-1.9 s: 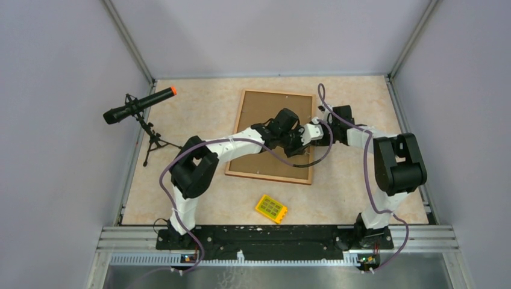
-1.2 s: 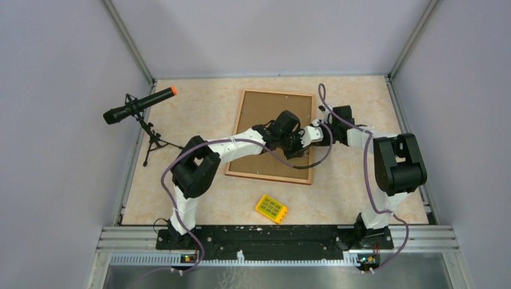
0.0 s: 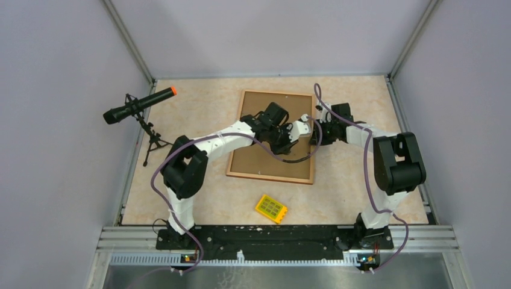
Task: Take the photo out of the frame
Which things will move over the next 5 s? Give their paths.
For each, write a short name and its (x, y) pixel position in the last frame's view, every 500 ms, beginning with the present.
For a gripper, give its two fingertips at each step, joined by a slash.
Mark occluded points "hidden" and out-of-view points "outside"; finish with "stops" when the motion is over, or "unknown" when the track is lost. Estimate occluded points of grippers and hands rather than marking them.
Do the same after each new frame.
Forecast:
robot's left gripper: (288, 151)/(288, 153) (302, 153)/(302, 155) (300, 148)/(301, 151) (299, 145)/(300, 148) (299, 148)/(299, 151) (290, 149)/(291, 152) (237, 140)/(238, 142) (228, 142)/(229, 145) (231, 142)/(233, 145) stops

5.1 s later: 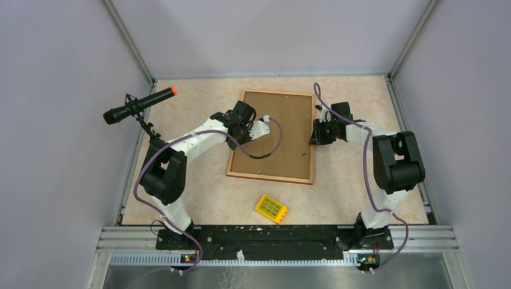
robot's left gripper: (235, 142)/(235, 145) (237, 142)/(238, 145) (238, 132)/(240, 135) (245, 109)/(246, 111) (243, 108)/(244, 110) (240, 109)/(241, 112) (239, 111)/(240, 114) (239, 114)/(240, 116) (240, 114)/(241, 116) (242, 114)/(243, 116) (244, 112)/(246, 114)

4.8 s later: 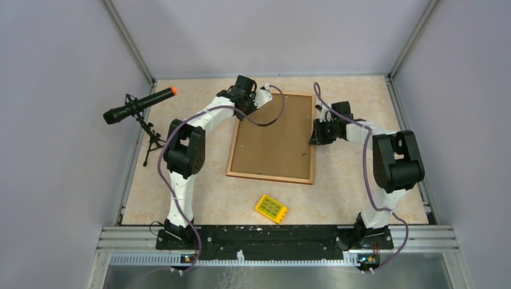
wooden picture frame: (274, 135) (274, 135) (274, 136) (273, 141) (273, 152) (273, 152) (273, 152) (276, 147) (293, 140) (283, 144) (277, 146)
robot's left gripper: (243, 113)/(244, 115) (247, 110)/(249, 113) (255, 113)/(257, 116) (250, 124)/(252, 127) (252, 131)/(254, 133) (253, 136)/(254, 138) (252, 137)/(254, 139) (248, 134)/(250, 136) (242, 129)/(244, 131) (236, 127)/(239, 129) (228, 129)/(230, 131)
robot's right gripper: (311, 144)/(313, 143) (311, 143)/(313, 143) (311, 143)/(313, 143) (311, 153)/(314, 152) (304, 120)/(318, 113) (298, 110)/(308, 101) (291, 111)/(297, 105) (301, 107)/(303, 105) (341, 123)/(343, 123) (335, 143)/(337, 144) (329, 149)/(330, 150)

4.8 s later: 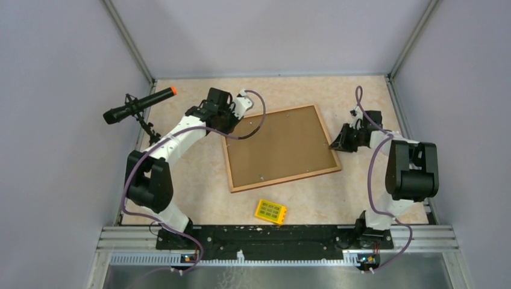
robot's left gripper: (230, 128)/(232, 131) (226, 134)/(228, 136) (225, 136)/(227, 138) (226, 138)/(228, 140) (231, 141)/(233, 144) (229, 141)/(231, 143) (228, 140)/(229, 142) (229, 137)/(231, 139) (231, 136)/(233, 138) (236, 138)/(238, 140) (237, 138)/(239, 140)
robot's right gripper: (331, 147)/(332, 148) (328, 150)/(329, 150) (327, 150)/(329, 151) (327, 150)/(329, 151) (327, 150)/(329, 151) (327, 151)/(328, 151) (326, 151)/(328, 152) (326, 151)/(327, 152) (323, 150)/(332, 153) (314, 113)/(328, 105) (298, 113)/(307, 101)

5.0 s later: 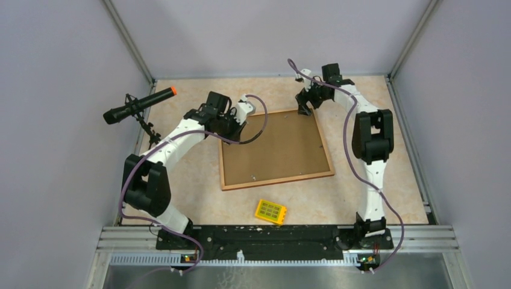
wooden picture frame: (272, 147) (272, 147) (268, 140) (283, 126) (283, 126) (278, 129) (275, 131) stops
robot's left gripper: (237, 138)/(239, 140) (237, 139)/(239, 141) (237, 138)/(239, 141) (237, 138)/(239, 140) (237, 135)/(239, 137) (240, 130)/(242, 132) (241, 141)/(242, 143) (238, 145)/(239, 147) (242, 151)/(244, 153) stops
robot's right gripper: (298, 113)/(307, 101) (295, 113)/(301, 104) (299, 108)/(299, 107) (330, 115)/(330, 114) (329, 132)/(329, 132) (323, 144)/(323, 144) (319, 150)/(319, 150) stops

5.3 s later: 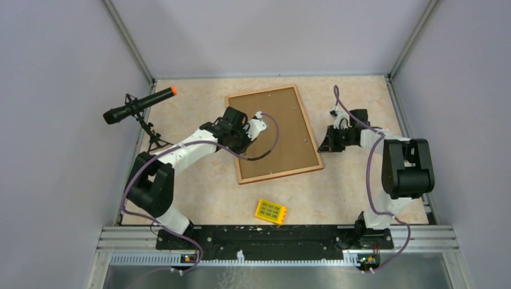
wooden picture frame: (271, 133) (270, 133) (267, 133) (265, 134) (265, 134) (265, 134) (278, 131) (292, 129) (305, 134) stops
robot's left gripper: (243, 149)/(245, 151) (245, 144)/(246, 147) (240, 134)/(242, 136) stops
robot's right gripper: (318, 151)/(318, 151) (317, 151)/(317, 151) (307, 166)/(314, 165) (305, 119)/(312, 117) (297, 106)/(305, 106) (293, 101)/(300, 101) (299, 101)/(299, 101) (347, 120)/(347, 121) (340, 134)/(351, 146) (337, 105)/(356, 100) (343, 116)/(353, 109)

